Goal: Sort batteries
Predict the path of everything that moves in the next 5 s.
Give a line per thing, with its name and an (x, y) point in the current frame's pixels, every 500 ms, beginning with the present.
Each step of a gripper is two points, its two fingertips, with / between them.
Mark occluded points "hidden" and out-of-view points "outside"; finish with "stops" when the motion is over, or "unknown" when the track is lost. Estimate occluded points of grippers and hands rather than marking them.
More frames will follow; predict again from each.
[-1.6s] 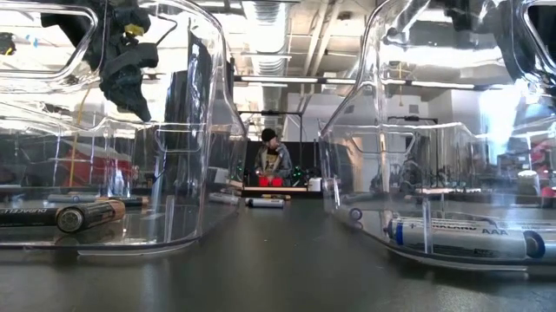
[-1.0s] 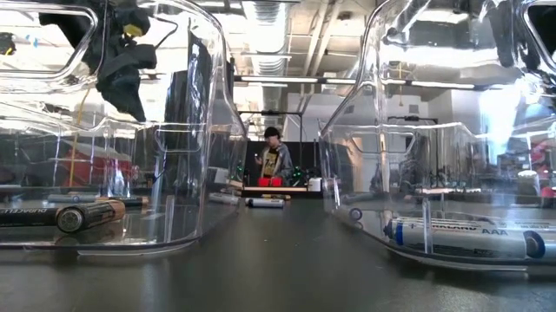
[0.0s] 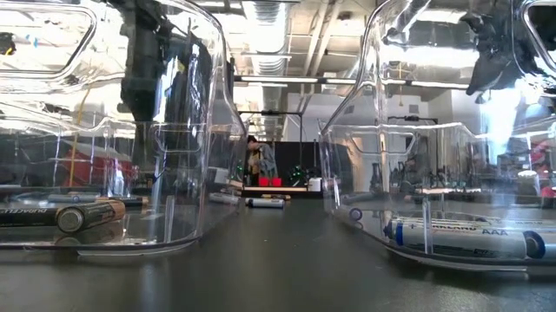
silver and blue battery: (63, 198) (63, 198) (63, 198) (63, 198) (63, 198) (63, 198) (63, 198) (63, 198) (63, 198) (63, 198) (27, 200)
left gripper: (142, 152)/(149, 151) (132, 160)/(145, 160) (123, 169)/(141, 169) (103, 168)/(127, 169) (87, 170)/(113, 172) (73, 177)/(100, 179) (71, 184)/(98, 187) (73, 191)/(98, 193) (74, 195)/(96, 196) (75, 197)/(96, 197) (81, 197)/(93, 197)
right gripper: (467, 94)/(480, 102) (456, 94)/(467, 103) (445, 94)/(453, 103) (437, 119)/(448, 123) (433, 139)/(448, 140) (428, 157)/(446, 157) (424, 168)/(443, 168) (421, 172)/(440, 172) stops

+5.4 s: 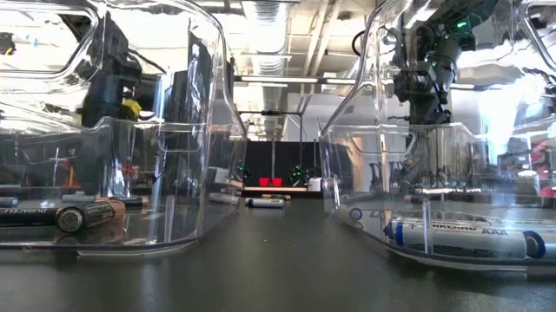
black and copper battery: (94, 193) (122, 183) (139, 165) (170, 111) (181, 99) (172, 140) (164, 180) (164, 202) (175, 201) (185, 201) (191, 201)
left gripper: (89, 195)/(99, 195) (118, 184)/(128, 184) (135, 167)/(145, 167) (165, 113)/(175, 113) (177, 101)/(186, 101) (168, 142)/(178, 142) (160, 183)/(170, 183) (143, 188)/(152, 188) (115, 153)/(126, 152) (88, 118)/(99, 116) (43, 123)/(54, 123)

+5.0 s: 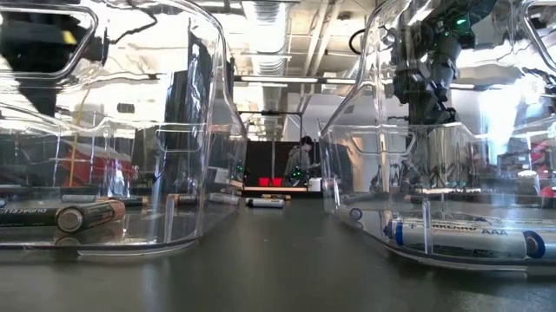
silver and blue battery: (79, 198) (79, 198) (79, 198) (79, 198) (79, 198) (79, 198) (79, 198) (90, 194) (108, 186) (130, 155) (184, 96)
left gripper: (44, 121)/(55, 120) (30, 152)/(45, 152) (48, 172)/(66, 172) (59, 185)/(78, 186) (61, 195)/(82, 196) (66, 197)/(83, 197) (72, 199)/(85, 199) (85, 195)/(96, 195) (102, 188)/(113, 188) (125, 157)/(135, 157) (180, 98)/(189, 97)

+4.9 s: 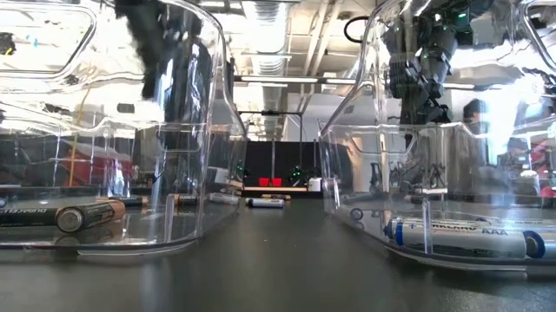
silver and blue battery: (162, 106) (269, 59) (397, 46) (417, 142) (408, 170) (406, 203) (406, 210) stops
silver and blue battery: (459, 238) (459, 238) (459, 238) (455, 237) (437, 232) (434, 231) stops
silver and blue battery: (546, 244) (546, 244) (546, 244) (543, 243) (530, 238) stops
left gripper: (158, 107)/(168, 107) (267, 62)/(274, 59) (393, 49)/(401, 45) (412, 149)/(423, 145) (401, 177)/(412, 174) (392, 184)/(414, 181) (383, 144)/(405, 140) (291, 34)/(300, 29) (250, 12)/(259, 12) (204, 42)/(217, 40) (88, 106)/(104, 104)

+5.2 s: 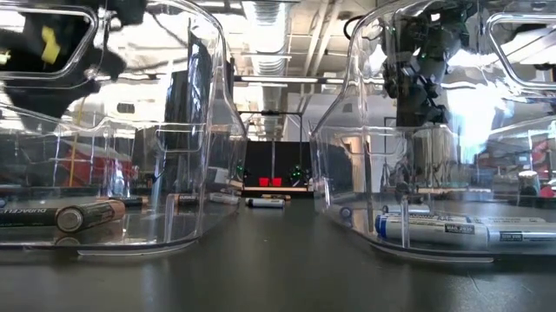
silver and blue battery: (1, 203) (1, 203) (1, 203) (1, 203) (6, 202) (10, 186) (69, 132) (168, 77) (277, 71) (356, 89) (418, 115)
left gripper: (42, 131)/(58, 129) (9, 172)/(29, 173) (4, 186)/(21, 187) (0, 200)/(14, 201) (2, 203)/(11, 202) (5, 188)/(16, 187) (62, 137)/(71, 134) (161, 84)/(168, 80) (269, 77)/(277, 71) (350, 96)/(359, 90) (410, 126)/(421, 119)

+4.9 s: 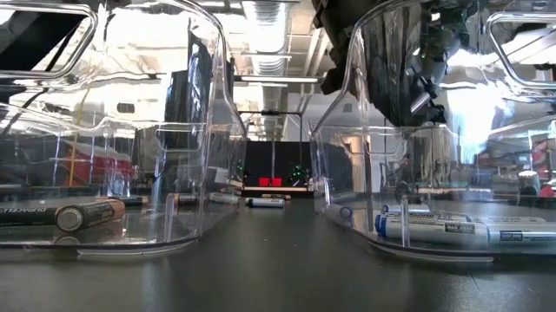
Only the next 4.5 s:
silver and blue battery: (406, 210) (402, 207) (403, 208) (408, 210) (416, 212) stops
silver and blue battery: (420, 103) (414, 165) (406, 181) (392, 205) stops
left gripper: (414, 111)/(424, 104) (394, 188)/(407, 180) (391, 190)/(409, 183) (377, 162)/(398, 157) (350, 98)/(366, 93) (317, 84)/(330, 80) (281, 105)/(290, 102) (242, 124)/(249, 120) (224, 127)/(233, 125) (238, 124)/(246, 121)

